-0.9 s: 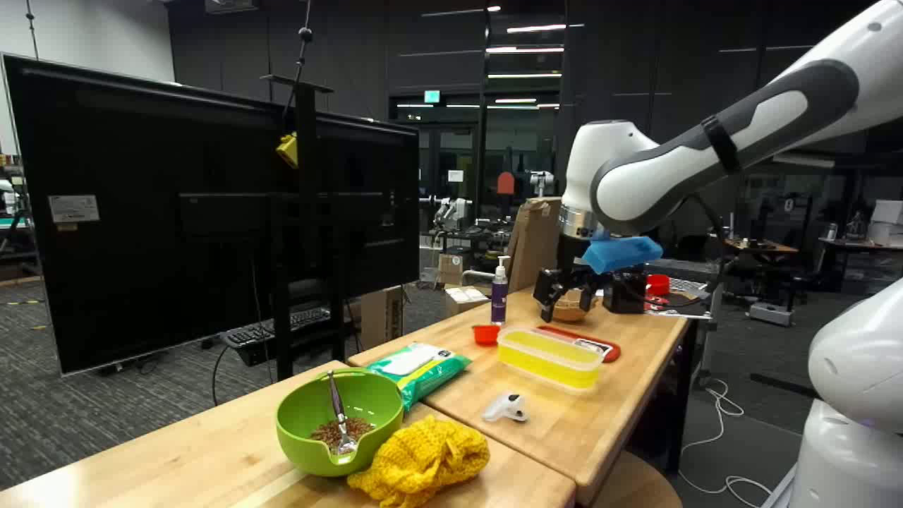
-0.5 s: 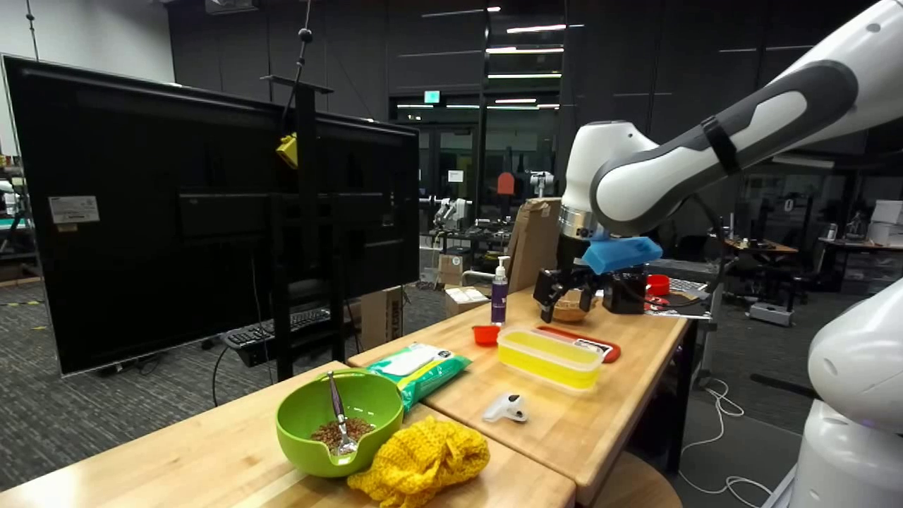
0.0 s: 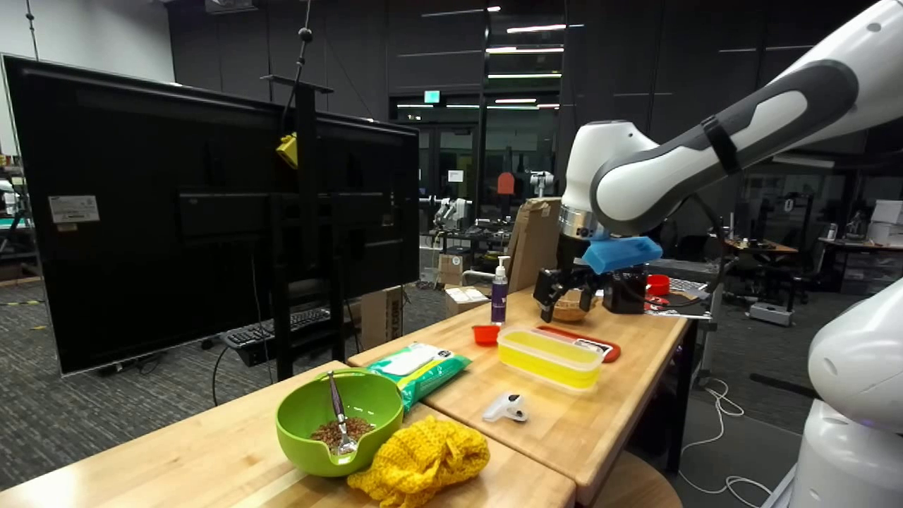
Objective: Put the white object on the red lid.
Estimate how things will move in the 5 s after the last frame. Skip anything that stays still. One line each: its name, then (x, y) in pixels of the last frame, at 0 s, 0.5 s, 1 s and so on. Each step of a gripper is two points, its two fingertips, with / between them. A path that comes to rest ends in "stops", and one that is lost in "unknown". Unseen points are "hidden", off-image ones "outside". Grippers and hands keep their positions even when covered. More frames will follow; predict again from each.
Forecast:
white plastic clip: (505, 409) (505, 409) (505, 409) (505, 409) (491, 408) (475, 400) (490, 364) (540, 307) (575, 280) (571, 288) (560, 302)
gripper: (582, 309)/(548, 319) (569, 330)/(537, 342) (547, 372)/(516, 389) (524, 399)/(496, 417) (498, 409)/(482, 420) (490, 403)/(480, 410) (508, 366)/(497, 373) (557, 312)/(546, 318) (597, 283)/(587, 287) (591, 286)/(583, 290) (578, 304)/(572, 307)

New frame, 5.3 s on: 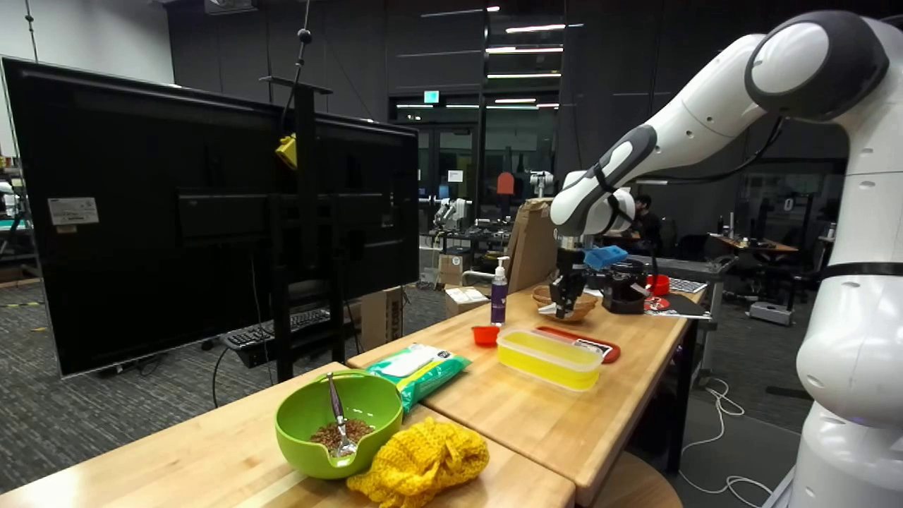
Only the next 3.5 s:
white plastic clip: (555, 309) (558, 319) (562, 328) (566, 336) (571, 339) stops
gripper: (569, 313)/(562, 316) (567, 323)/(559, 326) (567, 326)/(559, 329) (575, 340)/(566, 342) (585, 346)/(571, 349) (594, 323)/(570, 329) (588, 298)/(563, 306) (555, 284)/(529, 293)

